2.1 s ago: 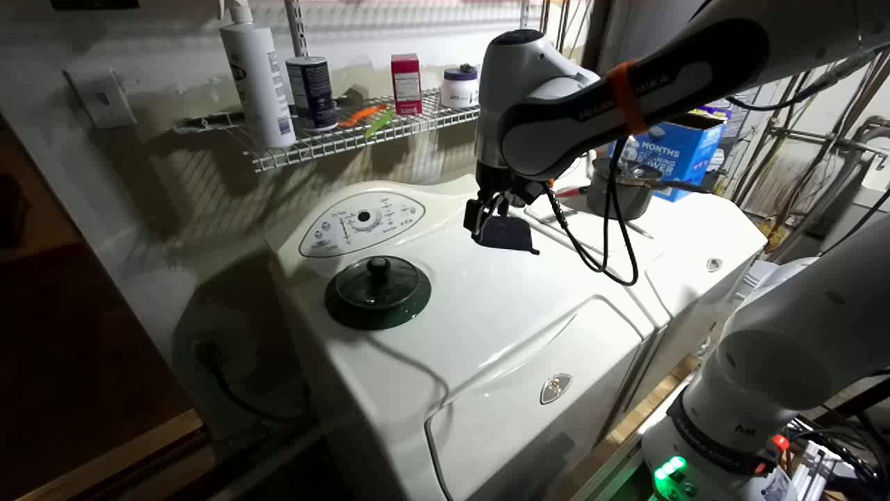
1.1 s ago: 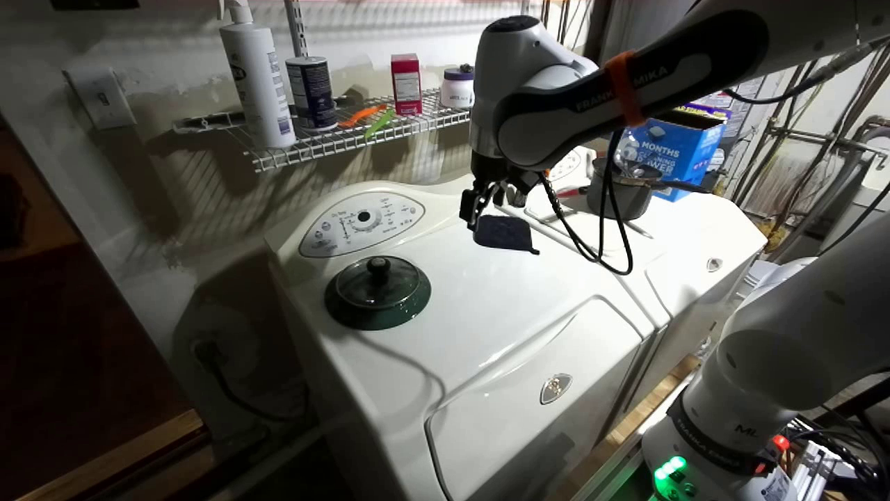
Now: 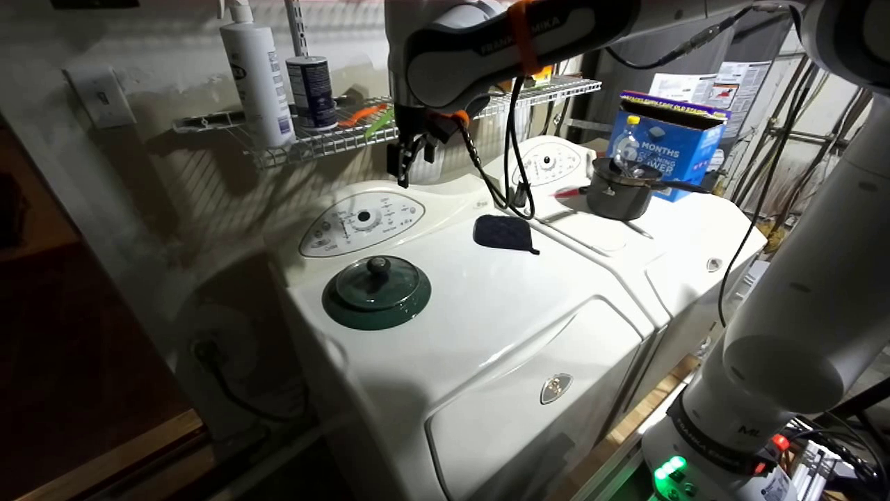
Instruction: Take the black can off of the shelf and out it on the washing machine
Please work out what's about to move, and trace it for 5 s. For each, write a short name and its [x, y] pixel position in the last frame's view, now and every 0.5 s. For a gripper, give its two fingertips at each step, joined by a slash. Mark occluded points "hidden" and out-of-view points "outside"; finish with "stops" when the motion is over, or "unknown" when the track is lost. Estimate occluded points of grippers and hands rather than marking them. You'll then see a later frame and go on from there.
gripper: [429, 161]/[405, 184] [424, 140]/[400, 164] [411, 71]/[390, 101] [383, 34]/[366, 67] [355, 44]/[339, 76] [354, 40]/[337, 72] [328, 35]/[304, 63] [344, 46]/[318, 65] [346, 47]/[321, 61] [339, 59]/[315, 68] [331, 66]/[307, 72]

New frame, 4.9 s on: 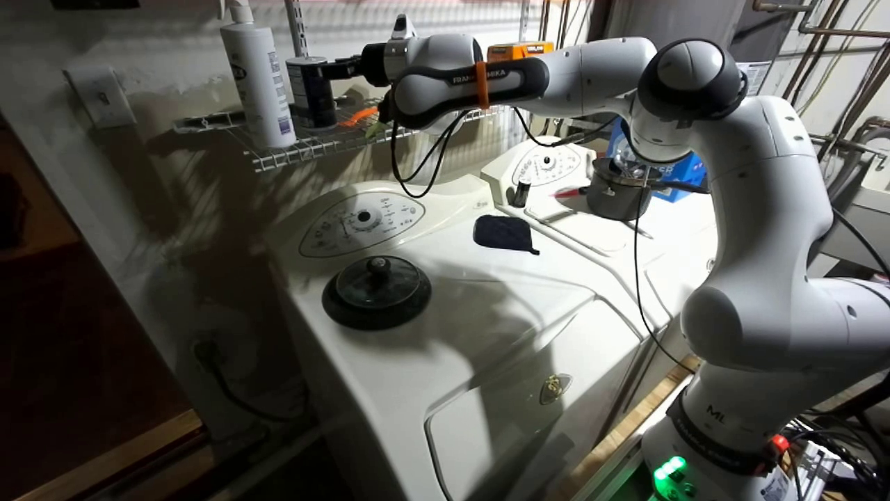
black can: [311, 93] [309, 93] [309, 93] [308, 90] [301, 73] [316, 85] [337, 96] [333, 113] [356, 163] [368, 187] [384, 202]
gripper: [335, 65]/[311, 72] [318, 68]/[296, 74] [314, 73]/[294, 79] [311, 71]/[292, 76] [297, 47]/[276, 51] [326, 66]/[300, 67] [347, 74]/[316, 72] [342, 90]/[307, 88] [368, 139]/[332, 138] [380, 170]/[345, 170] [395, 183]/[361, 185]

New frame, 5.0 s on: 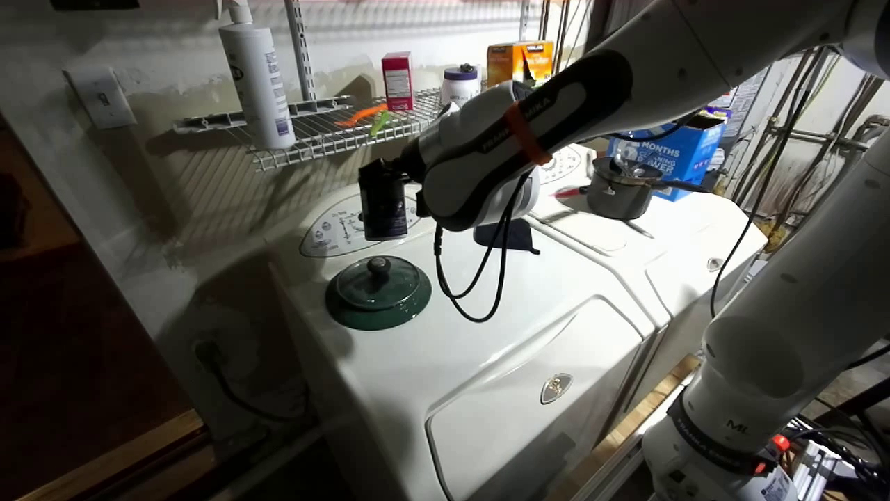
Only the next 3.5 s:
black can: [384, 202] [444, 228] [461, 236] [457, 247] hidden hidden hidden hidden
gripper: [395, 183]/[361, 185] [458, 208]/[425, 209] [479, 214]/[446, 217] [473, 231]/[441, 235] [466, 233]/[432, 239] [485, 238]/[448, 239] [517, 248]/[475, 247] [499, 250]/[454, 251]

